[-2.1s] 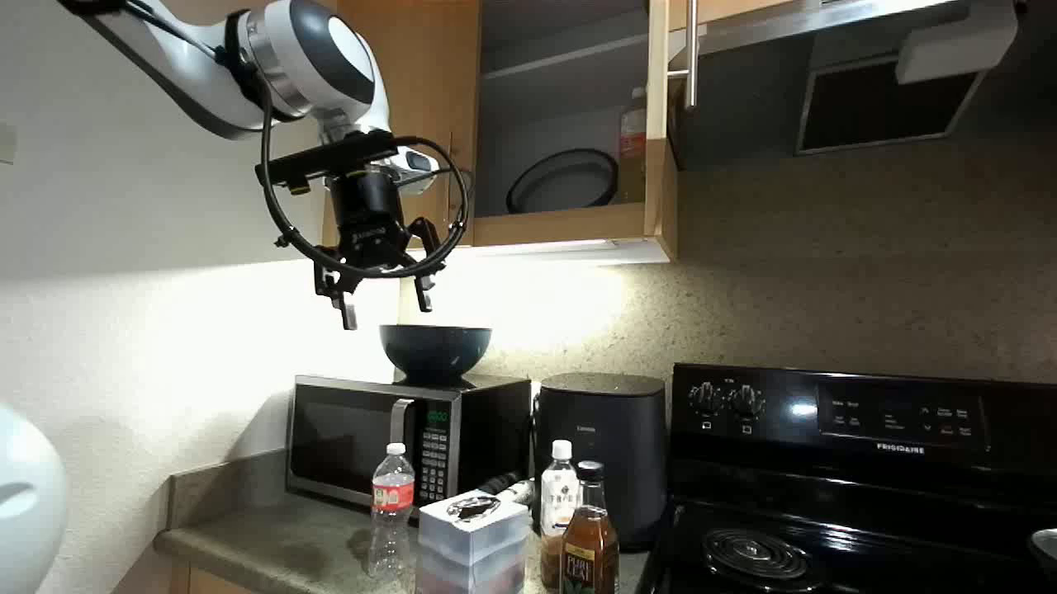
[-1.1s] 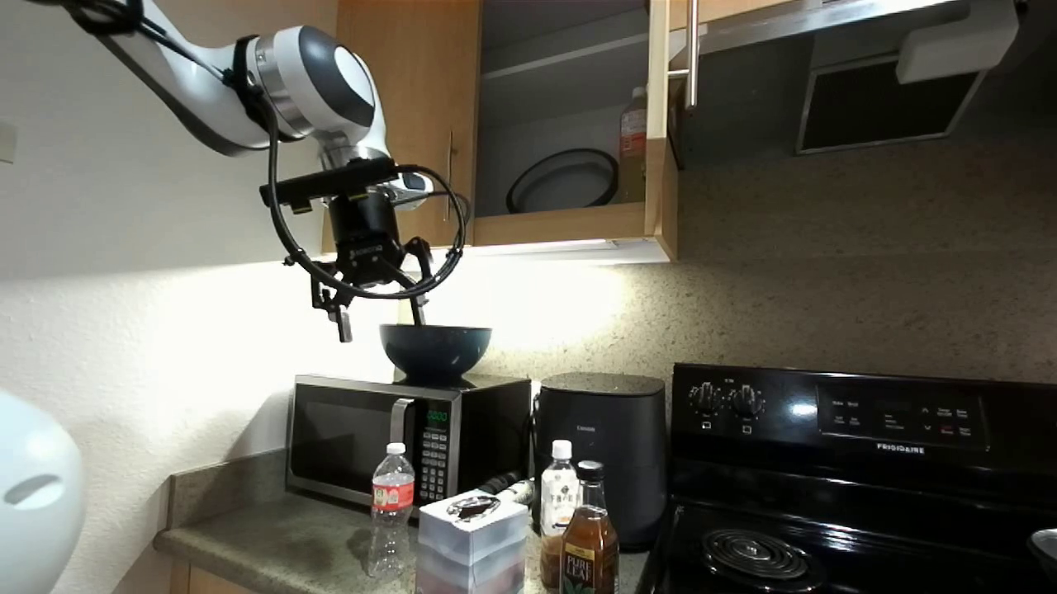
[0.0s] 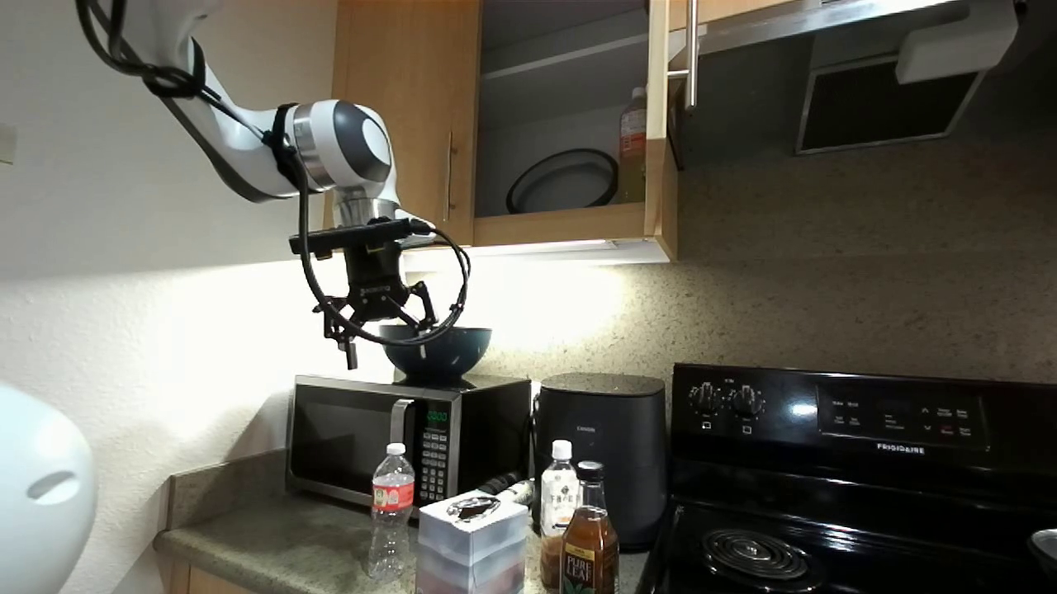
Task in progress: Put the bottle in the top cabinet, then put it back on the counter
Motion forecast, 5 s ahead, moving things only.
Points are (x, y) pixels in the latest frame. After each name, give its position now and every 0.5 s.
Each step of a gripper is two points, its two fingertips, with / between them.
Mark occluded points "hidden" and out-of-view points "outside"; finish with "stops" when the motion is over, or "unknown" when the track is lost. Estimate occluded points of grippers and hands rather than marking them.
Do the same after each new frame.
clear water bottle with red label: (391, 511) (391, 511) (391, 511) (391, 511) (391, 511) (391, 511) (392, 511) (393, 510) (400, 462) (406, 388) (406, 384)
gripper: (421, 358)/(359, 368) (375, 401)/(318, 398) (368, 409)/(313, 406) (385, 431)/(334, 426) (403, 444)/(356, 438) (417, 455)/(371, 453) (414, 473)/(385, 471) (411, 471)/(395, 470) (417, 422)/(401, 423) (421, 345)/(405, 349) (421, 346)/(405, 350)

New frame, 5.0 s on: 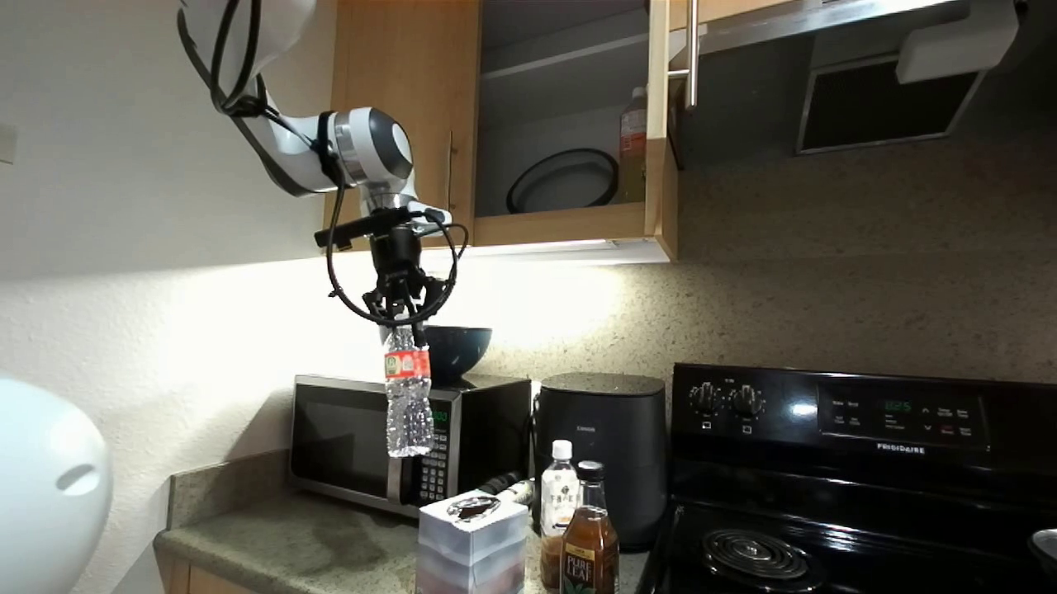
clear water bottle with red label: (406, 384) (463, 321) (492, 262) (504, 246) (522, 197) (550, 156) (569, 152) (558, 185) (555, 189) (573, 197) (581, 191)
gripper: (421, 346)/(405, 350) (469, 284)/(456, 288) (489, 228)/(479, 232) (498, 211)/(490, 215) (510, 174)/(502, 177) (531, 100)/(521, 103) (565, 126)/(556, 127) (547, 167)/(540, 164) (540, 174)/(533, 169) (559, 209)/(553, 207) (563, 221)/(558, 218)

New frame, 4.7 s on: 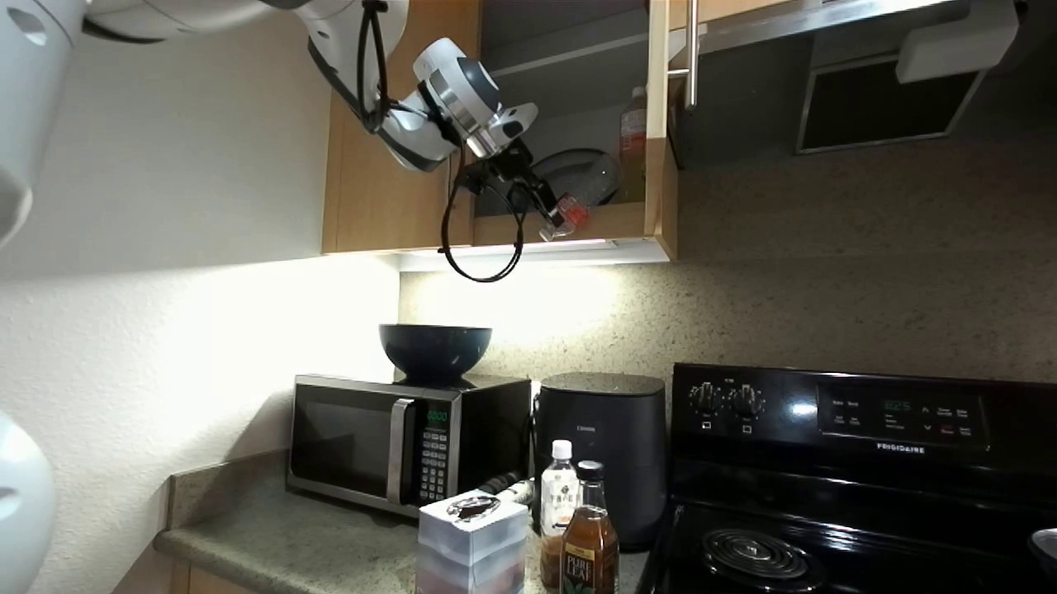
clear water bottle with red label: (580, 203) (583, 180) (538, 144) (541, 166) (551, 179) (560, 186) (569, 192) stops
gripper: (561, 223)/(555, 221) (564, 203)/(557, 202) (524, 161)/(515, 160) (530, 197)/(520, 195) (549, 201)/(537, 199) (558, 211)/(532, 206) (561, 210)/(531, 204) (570, 189)/(540, 190) (573, 184)/(544, 187) (569, 195)/(547, 199) (561, 197)/(551, 199)

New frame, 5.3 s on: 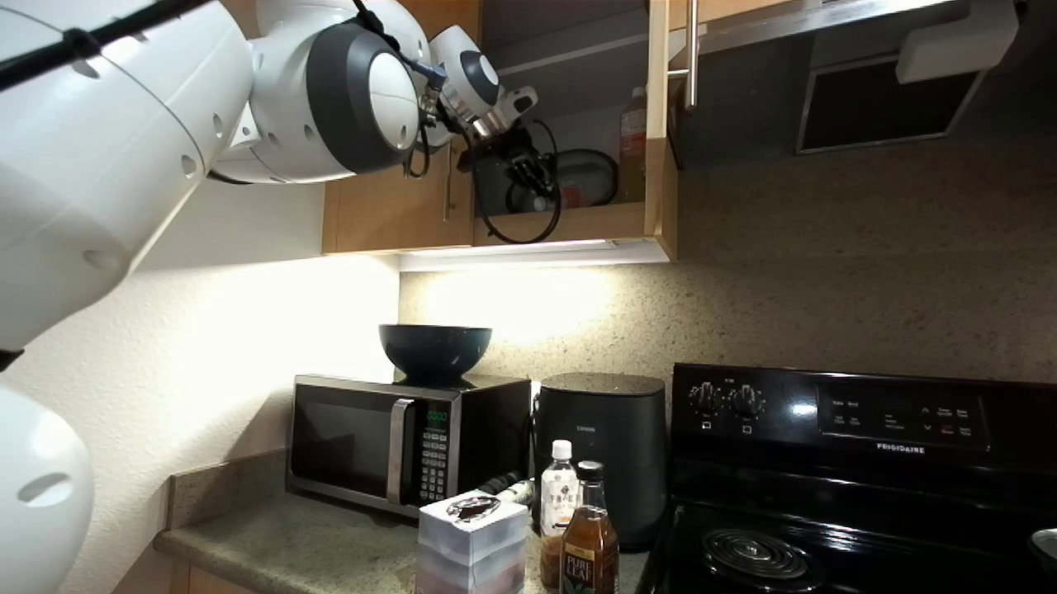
clear water bottle with red label: (570, 195) (518, 186) (481, 171) (469, 173) (400, 189) (357, 199) (333, 214) (318, 252) (303, 289) (291, 300) (294, 326)
gripper: (556, 198)/(549, 199) (493, 180)/(486, 178) (456, 159)/(449, 159) (454, 160)/(448, 160) (376, 169)/(370, 165) (311, 176)/(308, 171) (312, 177)/(309, 173) (304, 209)/(302, 205) (292, 254)/(293, 251) (275, 265)/(277, 263) (278, 285)/(280, 282)

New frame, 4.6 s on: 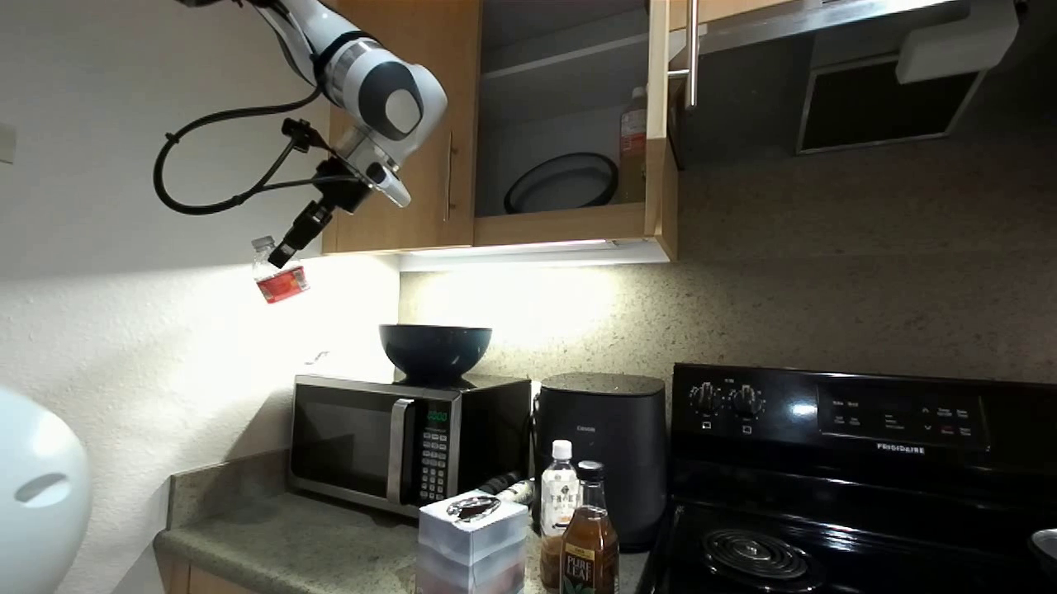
clear water bottle with red label: (289, 302) (295, 332) (301, 362) (313, 397) (329, 435) (344, 473) (351, 488) (357, 500) (353, 505) stops
gripper: (275, 265)/(277, 263) (278, 295)/(281, 292) (294, 333)/(297, 328) (295, 337)/(299, 333) (315, 392)/(319, 388) (341, 432)/(345, 428) (346, 454)/(350, 449) (356, 460)/(360, 456) (355, 467)/(363, 458) (357, 466)/(372, 450) (367, 430)/(380, 411)

